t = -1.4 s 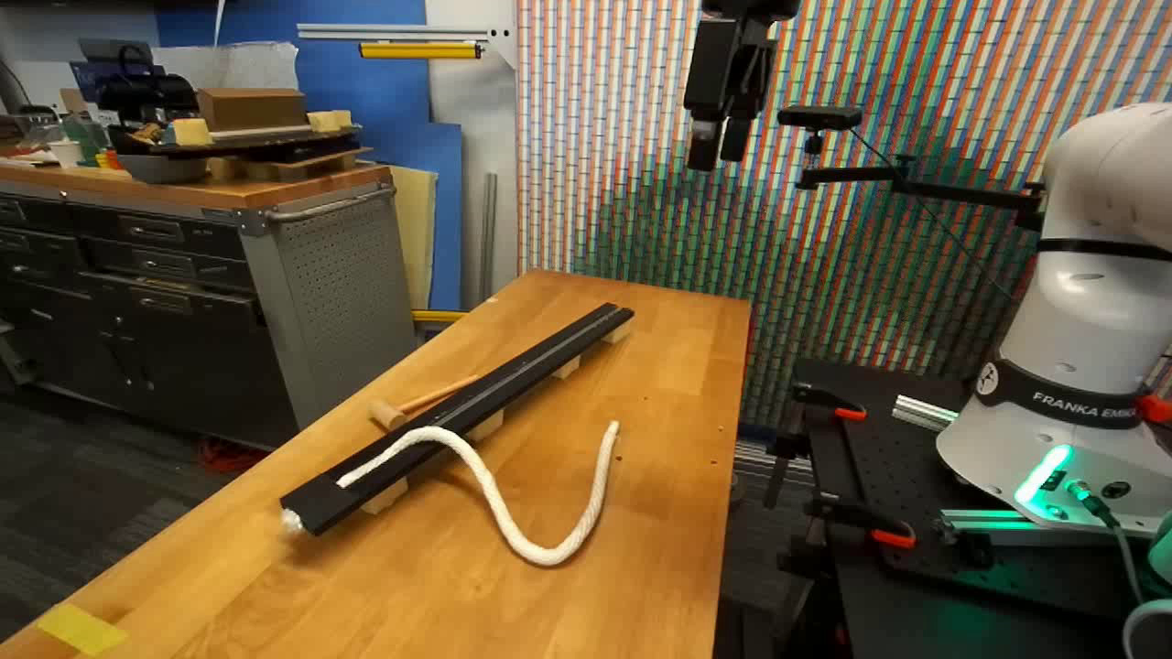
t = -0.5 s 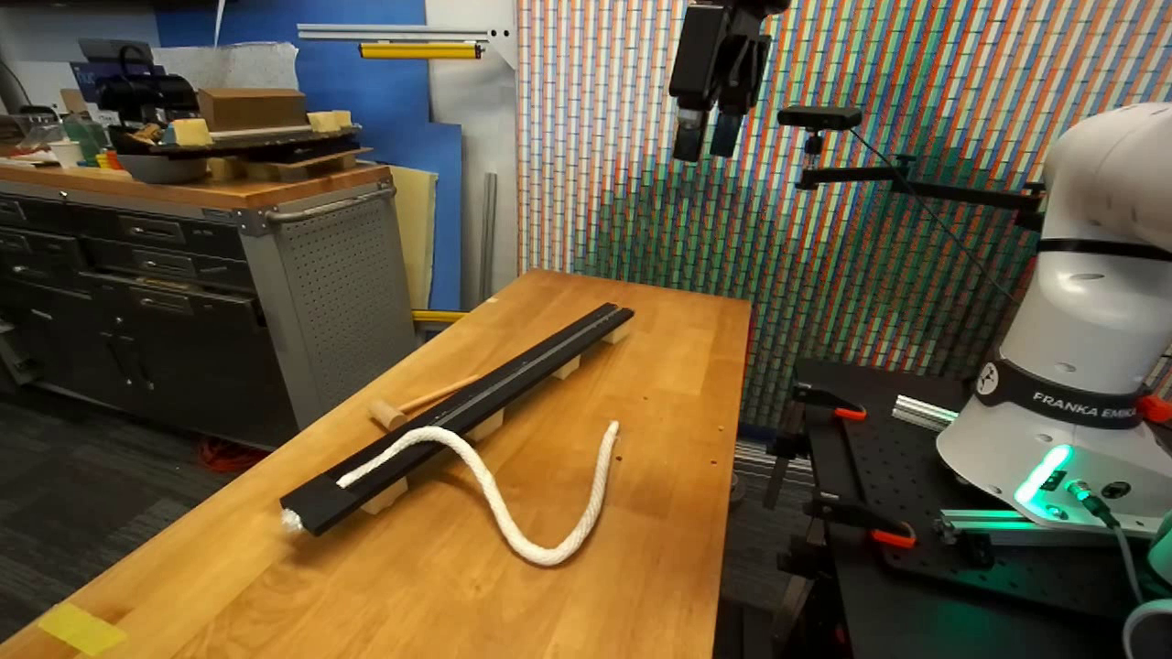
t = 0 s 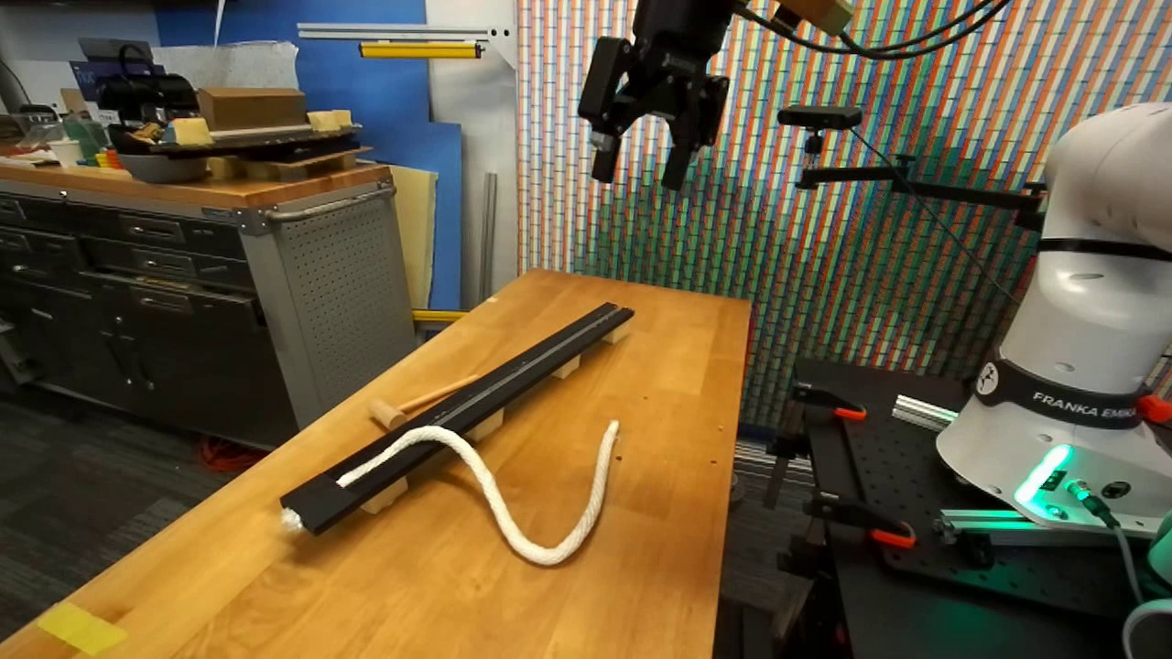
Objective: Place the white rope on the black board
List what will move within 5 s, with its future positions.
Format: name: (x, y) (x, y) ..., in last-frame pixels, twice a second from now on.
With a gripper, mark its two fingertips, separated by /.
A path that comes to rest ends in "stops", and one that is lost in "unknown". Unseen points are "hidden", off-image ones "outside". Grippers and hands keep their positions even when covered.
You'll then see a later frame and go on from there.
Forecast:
gripper: (668, 186)/(606, 181) (625, 220)/(554, 207) (617, 266)/(548, 259) (620, 277)/(550, 272) (621, 260)/(548, 251) (623, 285)/(553, 280) (634, 326)/(568, 325) (629, 360)/(568, 361) (618, 386)/(559, 386) (627, 406)/(570, 409) (638, 419)/(581, 424)

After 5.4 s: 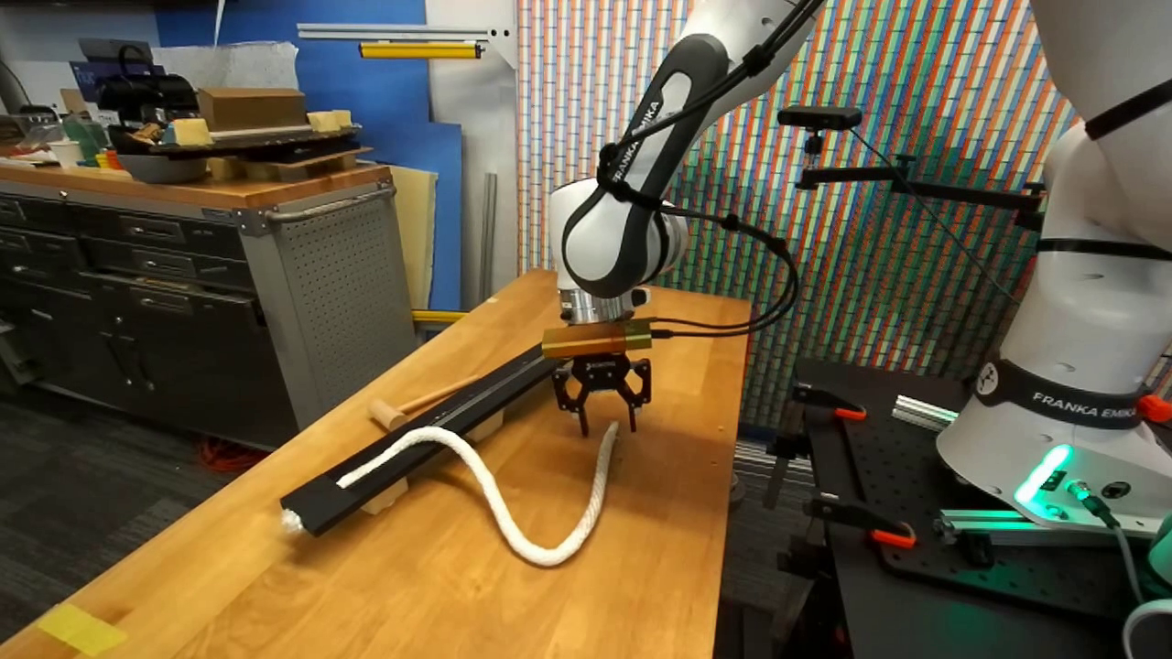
white rope: (496, 492) (496, 492) (495, 489) (495, 484) (497, 459) (502, 429) (498, 405) (495, 391) stops
gripper: (633, 428)/(588, 432) (611, 433)/(600, 434) (609, 433)/(602, 434) (593, 410)/(586, 410) (578, 358)/(571, 358) (574, 303)/(567, 301) (572, 260)/(566, 258) (577, 241)/(572, 239) (573, 247)/(568, 244) (581, 253)/(577, 251) (599, 262)/(595, 261)

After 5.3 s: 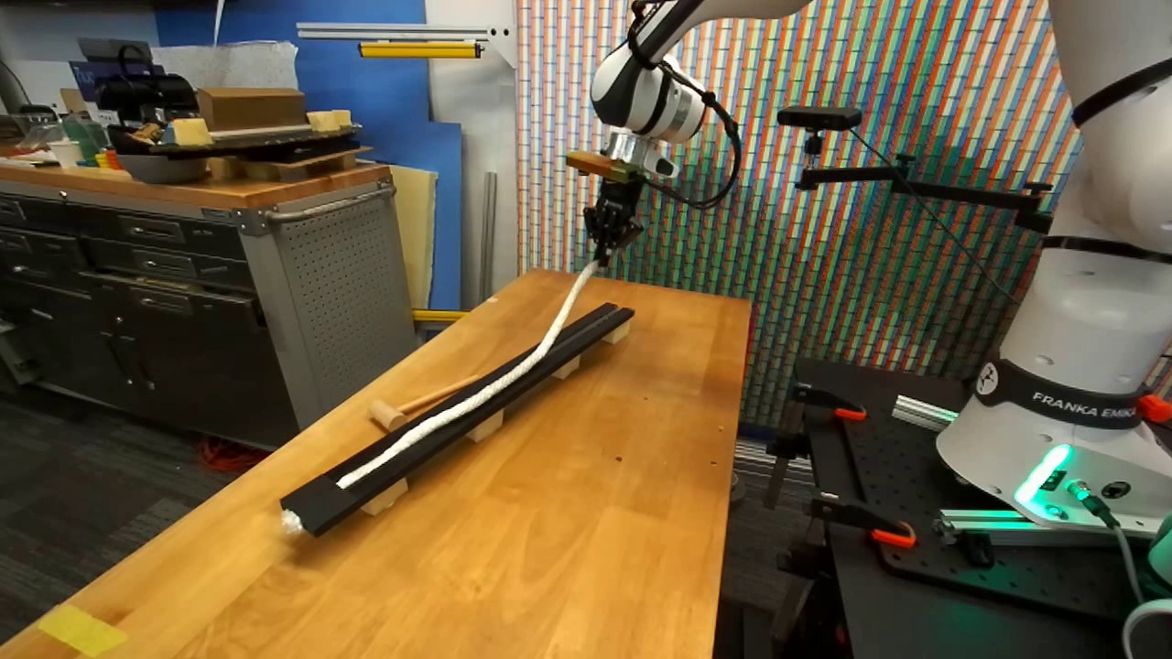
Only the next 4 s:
gripper: (603, 266)/(599, 265) (605, 281)/(601, 280) (608, 294)/(604, 293) (613, 308)/(609, 307) (615, 311)/(611, 310) (616, 310)/(612, 309) (620, 310)/(611, 308) (631, 306)/(604, 299) (623, 288)/(585, 277)

